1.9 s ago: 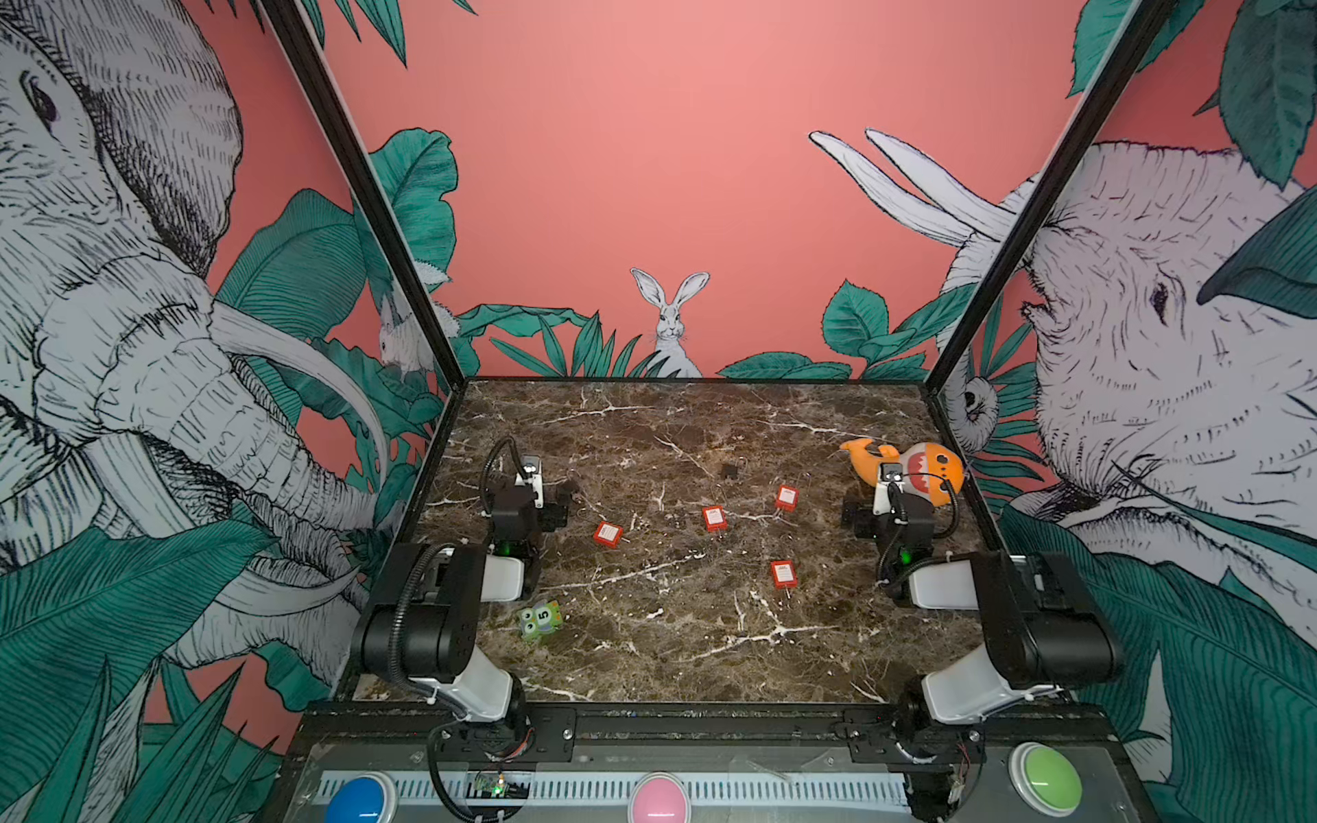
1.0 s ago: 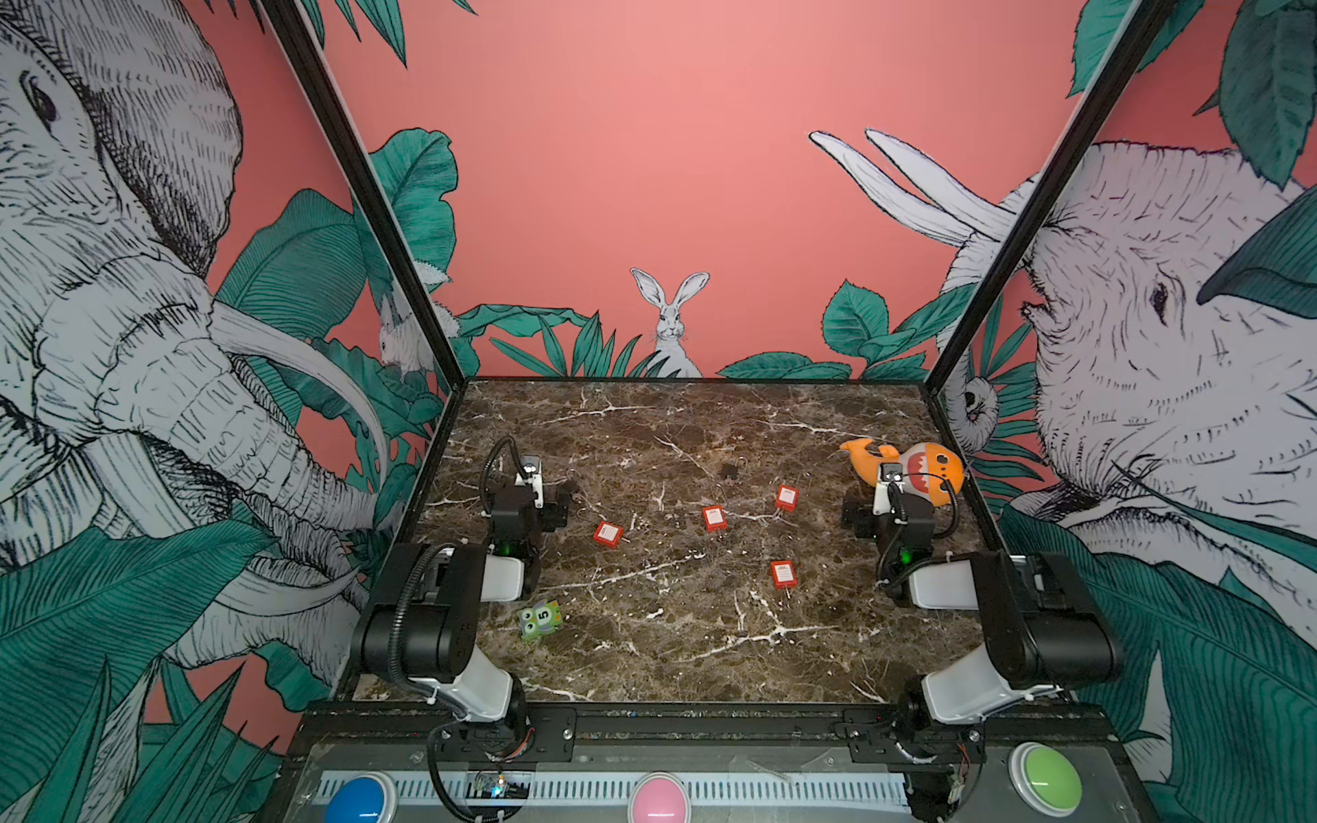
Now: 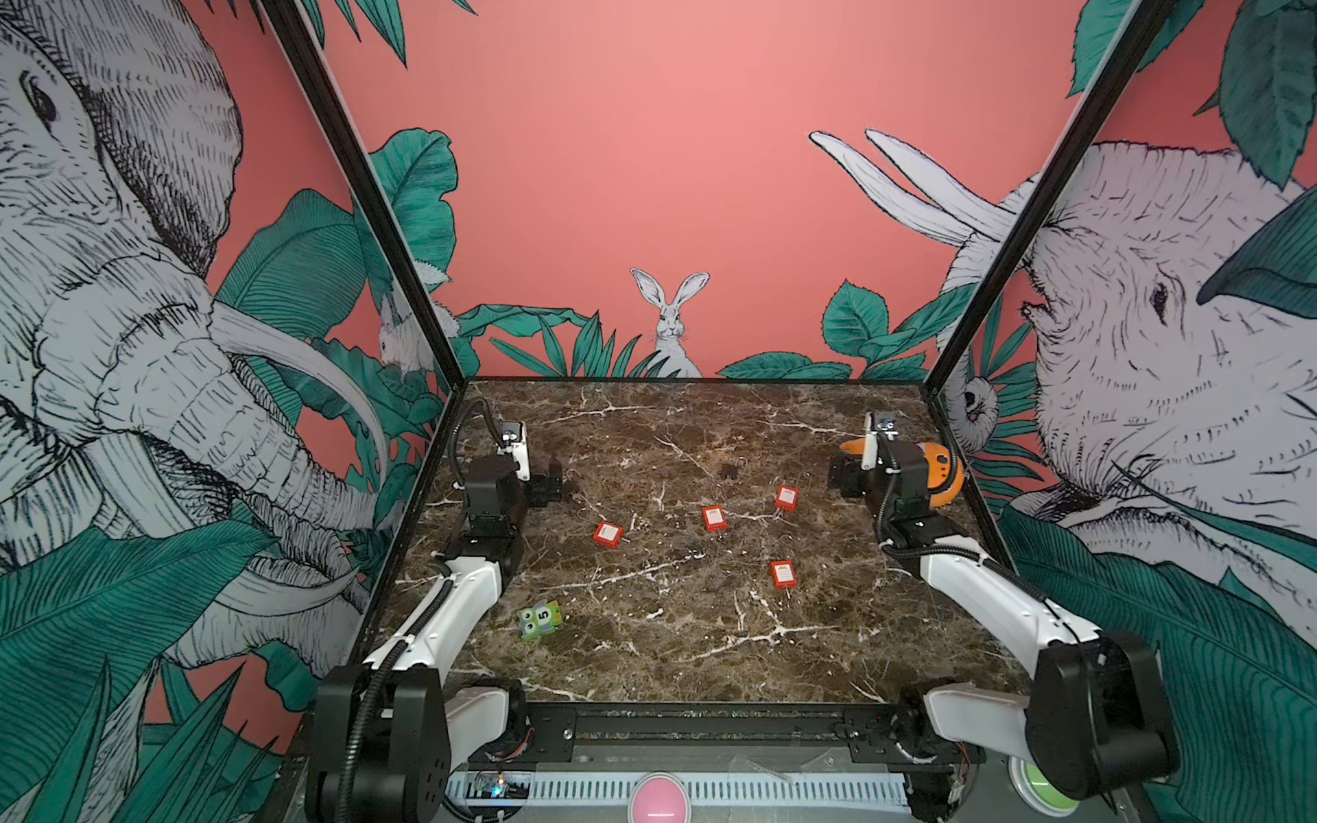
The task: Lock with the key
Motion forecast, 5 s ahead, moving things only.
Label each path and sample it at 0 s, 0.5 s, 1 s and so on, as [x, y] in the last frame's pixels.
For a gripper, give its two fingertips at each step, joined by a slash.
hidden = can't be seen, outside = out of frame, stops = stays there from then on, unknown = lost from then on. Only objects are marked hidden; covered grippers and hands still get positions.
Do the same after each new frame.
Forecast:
red padlock with white label: [782, 572] [782, 572] [782, 572] hidden hidden [774, 531] [764, 528] [751, 538] stops
left gripper: [574, 479]/[570, 494] [607, 461]/[603, 481] [634, 459]/[628, 481] [636, 460]/[629, 483] [638, 461]/[629, 485] [650, 460]/[638, 484] [683, 473]/[665, 488] [703, 509]/[694, 516] [716, 525]/[709, 531] [723, 523]/[717, 529] [731, 512]/[725, 520]
right gripper: [831, 467]/[829, 488] [792, 523]/[794, 547] [776, 558]/[782, 580] [774, 563]/[781, 584] [772, 569]/[780, 588] [769, 544]/[779, 561] [764, 534]/[772, 543] [757, 543]/[761, 549] stops

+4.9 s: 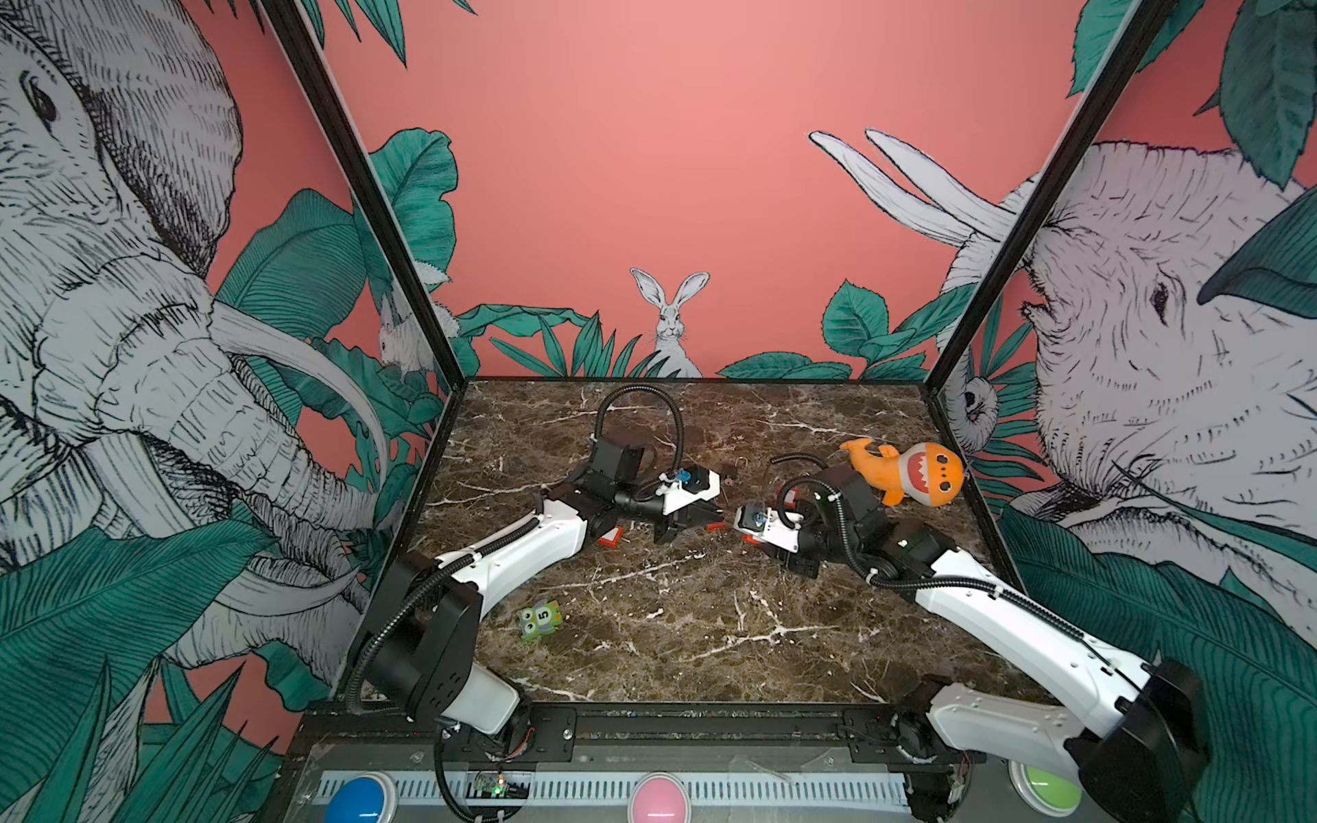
red padlock with white label: [747, 535] [755, 526] [762, 528] [768, 535] [768, 540] [770, 540] [773, 535] [780, 520] [789, 507] stops
left gripper: [731, 512]/[724, 521] [731, 512]/[726, 519] [734, 516]/[730, 522] [739, 521]/[735, 527] [740, 529]/[736, 534] [749, 531]/[745, 535] [757, 528]/[754, 532] [761, 514]/[759, 518] [764, 501]/[762, 505] stops
right gripper: [753, 539]/[757, 545] [761, 531]/[763, 539] [768, 533]/[770, 541] [774, 539]/[776, 547] [776, 543]/[778, 549] [777, 542]/[779, 548] [778, 538]/[779, 545] [783, 525]/[782, 534] [793, 512]/[791, 520] [803, 508]/[801, 516] [813, 503]/[811, 511]

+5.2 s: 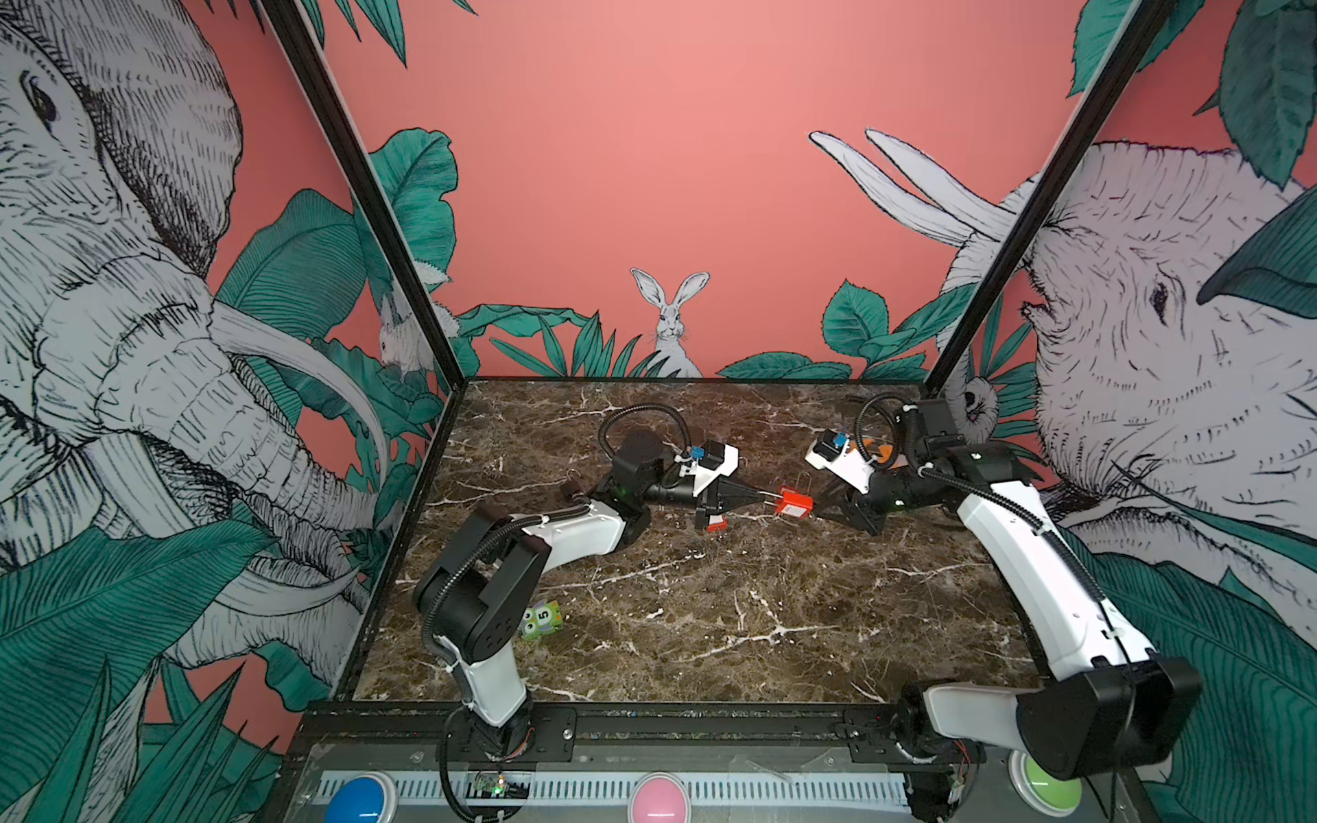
red padlock with white label: [792, 502] [794, 506] [794, 506] [795, 507] [796, 508] [796, 509] [793, 512] [786, 517] [774, 507] [760, 539] [747, 593]
left gripper: [766, 496]/[763, 500] [768, 498]/[766, 502] [768, 498]/[766, 502] [770, 498]/[768, 502] [775, 498]/[772, 502] [775, 499]/[773, 503] [770, 502]/[768, 506] [761, 507]/[759, 511] [753, 495]/[751, 499] [746, 523]/[742, 527] [743, 570]/[739, 572]
right gripper: [815, 504]/[813, 512] [813, 512]/[809, 523] [819, 514]/[817, 525] [826, 516]/[824, 526] [818, 510]/[815, 518] [817, 512]/[815, 518] [816, 517]/[815, 523] [815, 523]/[815, 530] [825, 530]/[825, 536] [837, 524]/[835, 530] [840, 543]/[837, 549]

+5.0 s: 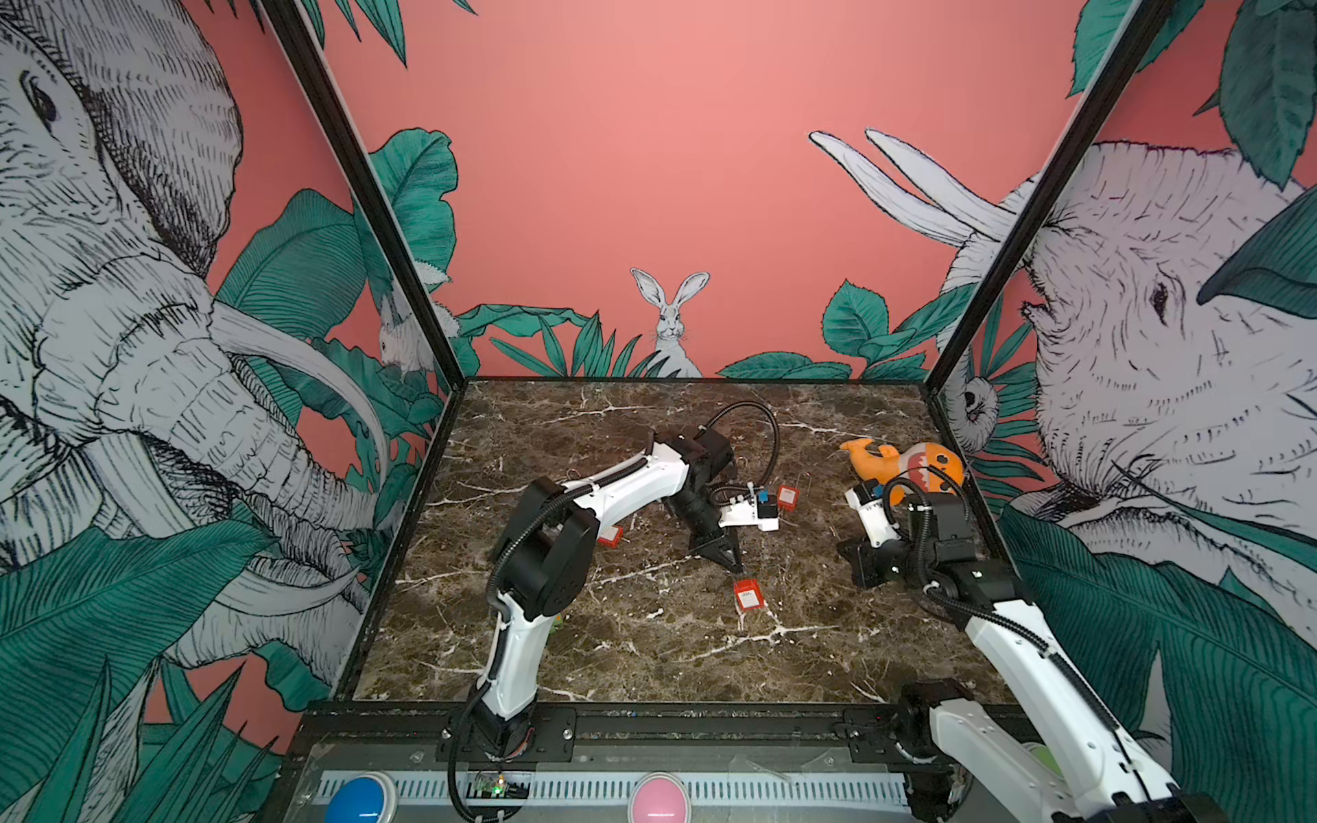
left gripper: [743, 570]/[739, 572] [745, 580]/[741, 582] [749, 568]/[741, 570] [749, 570]/[737, 572] [749, 535]/[728, 537] [743, 514]/[724, 523] [741, 504]/[722, 514] [735, 493]/[716, 505] [726, 490]/[708, 503] stops
right gripper: [840, 543]/[837, 549] [833, 551]/[831, 558] [823, 568]/[823, 576] [800, 574]/[800, 582] [784, 580]/[786, 588] [770, 591]/[774, 599] [768, 543]/[772, 558] [778, 504]/[779, 524] [773, 494]/[773, 512] stops

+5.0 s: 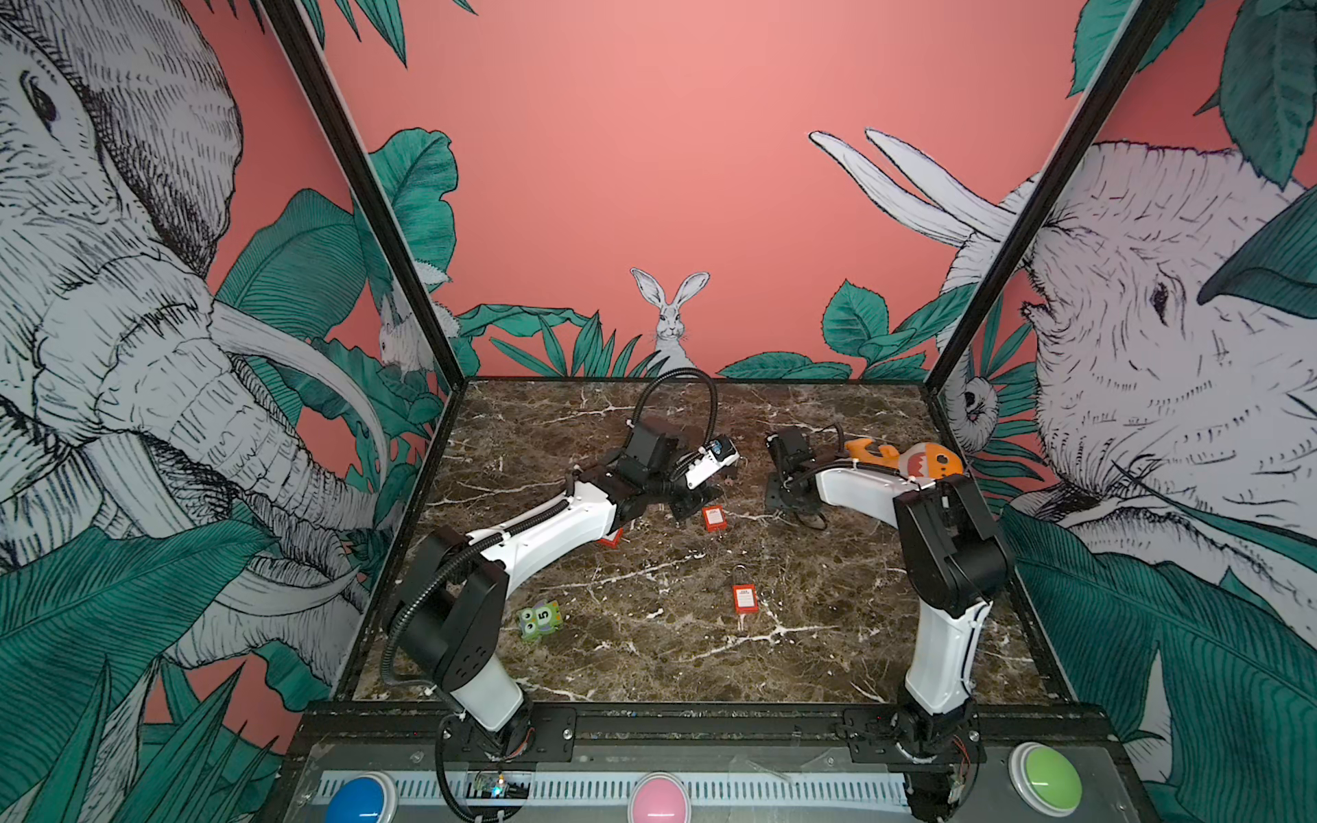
red padlock with white label: hidden hidden [776, 479] [771, 509] [765, 515] [763, 517] [766, 518] [779, 508] stops
left gripper: [724, 492]/[706, 504] [720, 494]/[702, 506] [718, 484]/[702, 494] [728, 501]/[716, 505] [737, 507]/[728, 510] [741, 499]/[735, 509] [742, 496]/[737, 504] [748, 500]/[742, 504] [755, 510]/[750, 514] [758, 510]/[754, 514] [762, 509]/[760, 513]
right gripper: [776, 496]/[776, 510] [776, 494]/[776, 508] [770, 481]/[778, 492] [773, 513]/[777, 521] [771, 519]/[773, 527] [768, 521]/[772, 529] [771, 522]/[774, 529] [785, 512]/[786, 520] stops

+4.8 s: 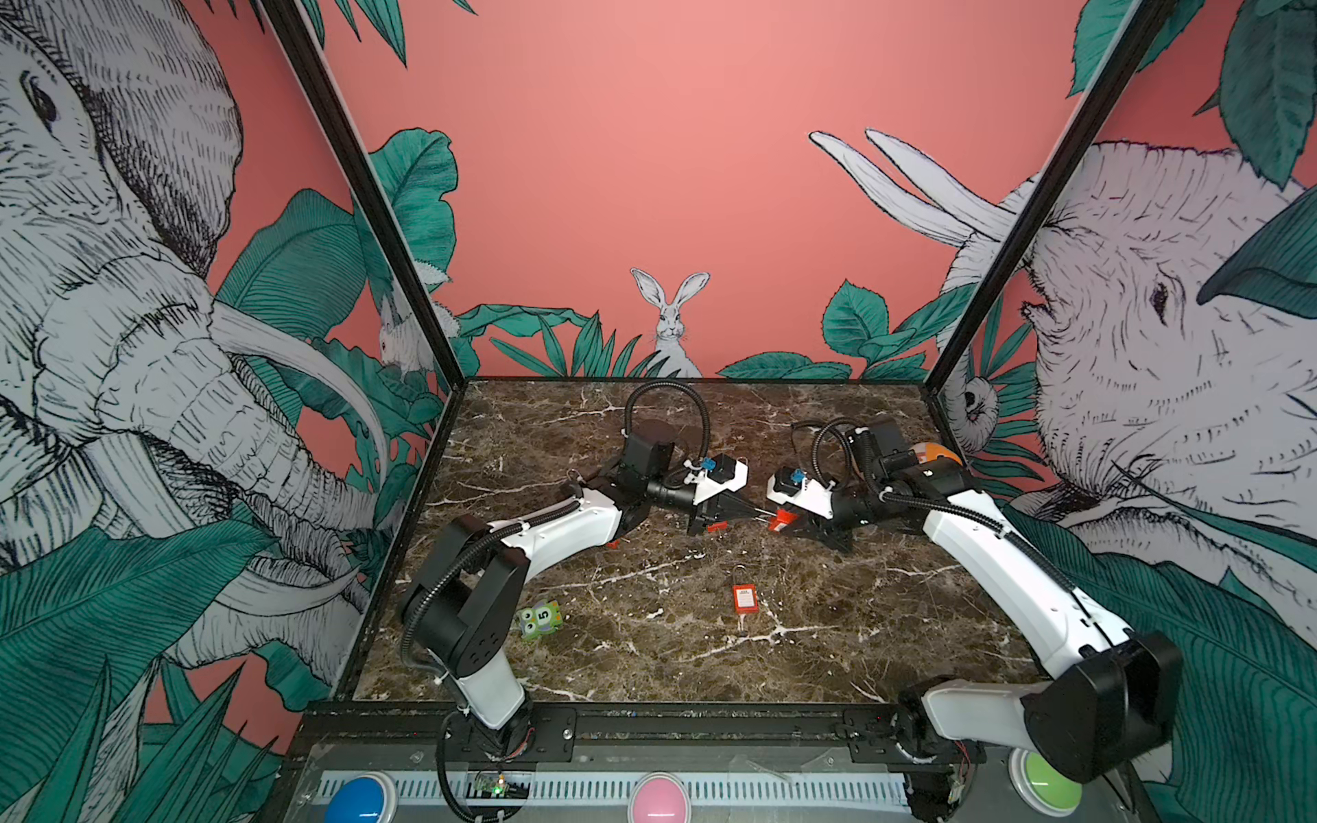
right gripper: [788, 521]/[784, 531] [790, 514]/[784, 525] [806, 510]/[801, 519] [811, 503]/[808, 514] [803, 498]/[803, 512] [803, 500]/[803, 512] [804, 500]/[804, 514] [803, 505]/[803, 516] [804, 509]/[803, 518] [808, 514]/[806, 520] [813, 517]/[811, 523]

